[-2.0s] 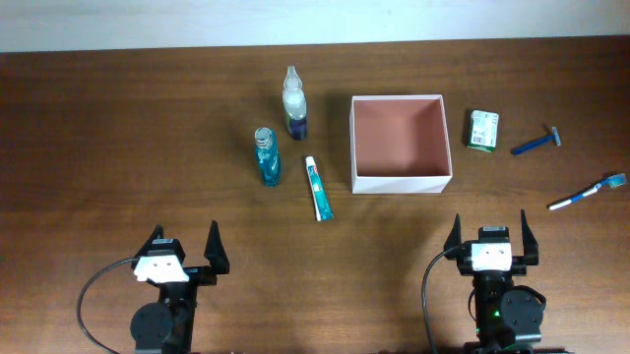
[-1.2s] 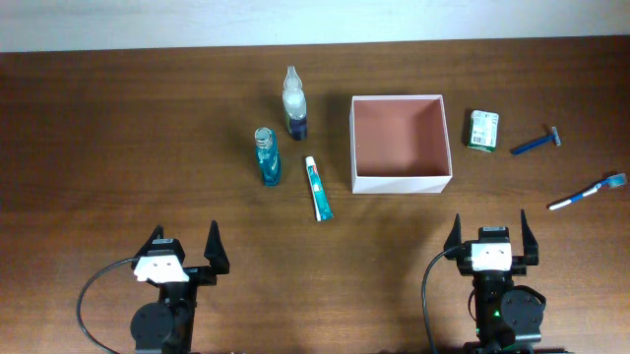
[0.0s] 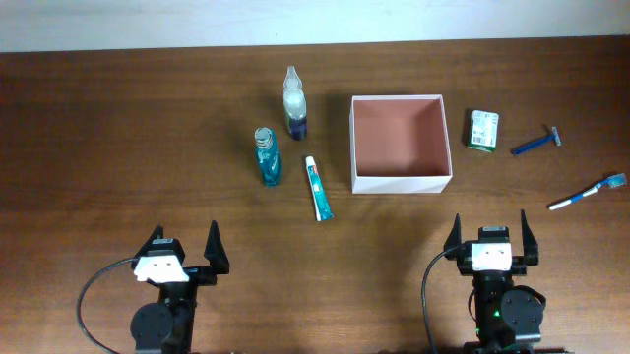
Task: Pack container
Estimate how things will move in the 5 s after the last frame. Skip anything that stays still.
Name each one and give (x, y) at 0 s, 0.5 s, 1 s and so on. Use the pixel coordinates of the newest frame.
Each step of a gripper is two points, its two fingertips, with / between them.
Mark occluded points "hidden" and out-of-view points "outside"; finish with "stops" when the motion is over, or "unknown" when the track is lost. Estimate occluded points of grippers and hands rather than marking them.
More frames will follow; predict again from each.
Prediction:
robot's left gripper: (162, 228)/(213, 223) (162, 228)/(213, 223) (162, 228)/(213, 223) (164, 212)/(219, 217) (158, 158)/(224, 182) (202, 83)/(262, 111) (236, 116)/(288, 125) (241, 148)/(290, 146) (242, 152)/(289, 151) (252, 151)/(277, 151) (256, 151)/(274, 151)

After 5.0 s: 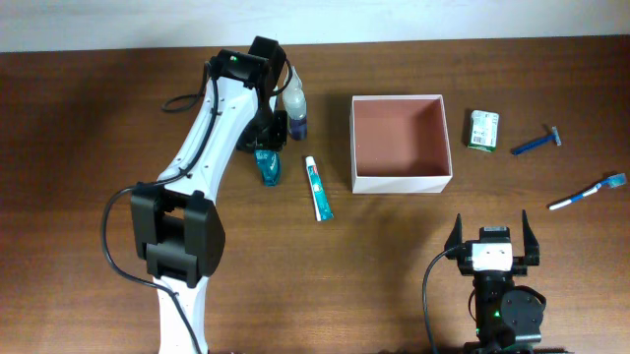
teal mouthwash bottle: (267, 158) (276, 130) (366, 117) (388, 102) (378, 110) (368, 119) stops
robot's left gripper: (256, 151)/(274, 151) (265, 120)/(285, 120) (355, 112)/(375, 116) (370, 88)/(390, 92) (364, 116)/(381, 120) (359, 107)/(377, 110) (357, 106)/(378, 111) (355, 99)/(384, 106) (313, 43)/(353, 50) (267, 69)/(303, 66) (274, 86)/(308, 84)

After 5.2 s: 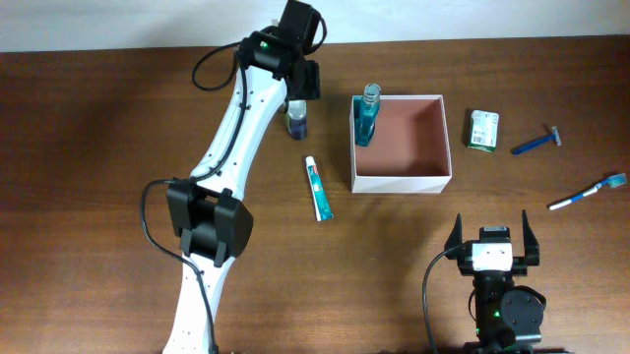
clear pump bottle with purple liquid: (294, 105) (294, 105) (294, 105) (294, 106) (299, 72) (343, 68) (410, 112) (406, 127) (404, 118) (397, 114) (393, 116)
robot's left gripper: (274, 90)/(307, 88) (277, 88)/(306, 86) (280, 89)/(306, 87) (288, 87)/(300, 86) (288, 48)/(303, 48) (353, 9)/(373, 11) (418, 52)/(428, 55) (418, 73)/(428, 76) (407, 74)/(419, 77) (398, 70)/(414, 74) (397, 67)/(418, 72)

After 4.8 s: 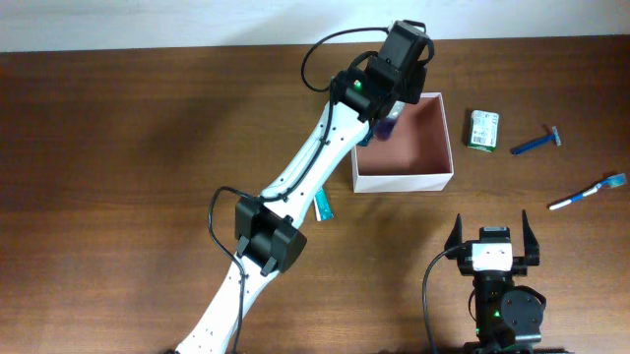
robot's left gripper: (397, 69)/(415, 73) (397, 65)/(420, 70) (396, 45)/(423, 51) (383, 28)/(400, 38) (382, 50)/(380, 54) (382, 53)/(379, 53) (355, 53)/(375, 45) (263, 70)/(272, 69) (260, 77)/(272, 77) (240, 76)/(292, 75) (256, 110)/(306, 106)

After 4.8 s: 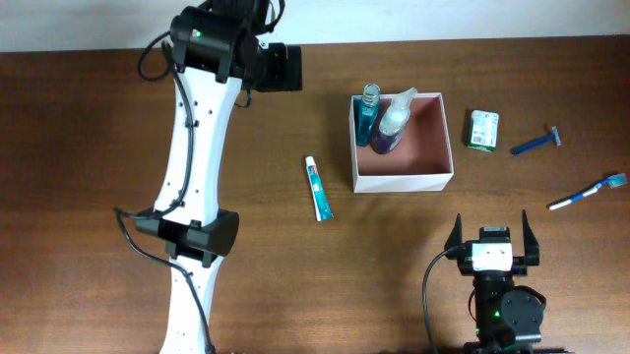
toothpaste tube: (318, 190) (318, 190) (318, 190) (318, 190) (318, 190) (318, 190) (318, 190) (315, 191) (321, 143) (328, 94) (426, 119)
robot's left gripper: (245, 83)/(297, 80) (275, 149)/(323, 147) (281, 169)/(327, 164) (285, 180)/(329, 173) (291, 186)/(334, 180) (295, 188)/(329, 182) (298, 186)/(329, 181) (307, 187)/(319, 185) (316, 163)/(323, 162) (326, 82)/(335, 80) (430, 98)/(442, 103)

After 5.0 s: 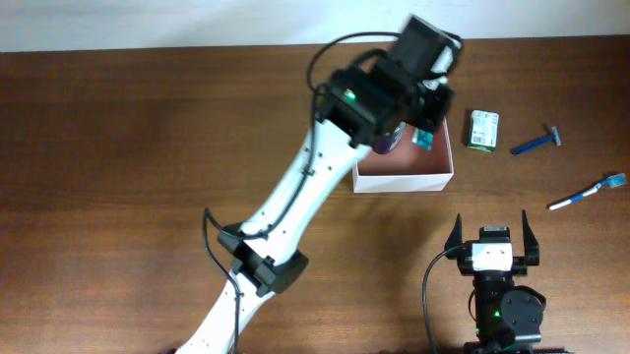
toothpaste tube: (426, 119) (409, 139) (405, 148) stops
robot's left gripper: (430, 98)/(442, 103) (418, 109)/(433, 117) (399, 91)/(446, 115) (189, 53)/(250, 43) (127, 88)/(179, 67) (133, 98)/(183, 78) (134, 92)/(184, 72) stops
robot's right gripper: (461, 217)/(517, 214) (461, 217)/(517, 214) (461, 217)/(517, 214) (461, 217)/(517, 214) (461, 217)/(517, 214) (461, 217)/(517, 214) (444, 218)/(497, 212) (488, 191)/(557, 192) (497, 138)/(564, 133) (463, 118)/(515, 115) (473, 123)/(519, 124)

